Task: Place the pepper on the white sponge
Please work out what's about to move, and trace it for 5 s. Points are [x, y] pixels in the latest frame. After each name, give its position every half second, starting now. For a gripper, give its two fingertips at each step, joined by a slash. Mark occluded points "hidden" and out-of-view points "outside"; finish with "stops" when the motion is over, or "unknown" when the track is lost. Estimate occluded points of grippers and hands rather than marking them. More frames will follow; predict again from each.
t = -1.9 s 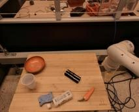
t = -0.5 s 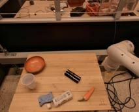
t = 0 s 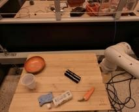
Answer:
robot's right gripper: [106, 82]/[101, 66] [103, 84]/[97, 68] [100, 87]/[93, 71] [97, 89]/[90, 73] [95, 92]/[88, 76] [94, 93]/[86, 78] [94, 95]/[85, 80] [94, 96]/[85, 81] [94, 98]/[85, 83] [94, 99]/[85, 84] [93, 100]/[84, 85]

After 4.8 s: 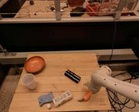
orange toy pepper with green stem: [88, 95] [88, 95] [87, 94] [86, 93] [83, 92] [80, 89] [77, 87] [73, 85] [68, 85] [63, 85] [59, 86]
plastic bottle with white label: [61, 99] [61, 99] [61, 99] [61, 99] [61, 99] [61, 99] [60, 98] [59, 99] [57, 100] [57, 100] [57, 101]
robot's right gripper: [94, 100]/[85, 85] [93, 100]/[84, 86] [91, 100]/[83, 86] [88, 95]/[85, 91] [85, 92]/[84, 91] [83, 90]/[82, 89] [78, 87]/[78, 86] [74, 86]/[73, 85] [70, 84]/[69, 83] [65, 84]/[64, 83] [61, 85]/[60, 84]

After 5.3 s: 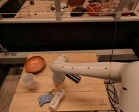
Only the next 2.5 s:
orange toy pepper with green stem: [57, 87] [54, 88] [52, 89] [51, 90] [50, 90] [49, 90]
robot's right gripper: [58, 85]/[58, 85] [56, 87]/[55, 86] [53, 88]/[52, 87] [53, 90]/[49, 88] [53, 91]/[47, 88] [54, 92]/[44, 88]

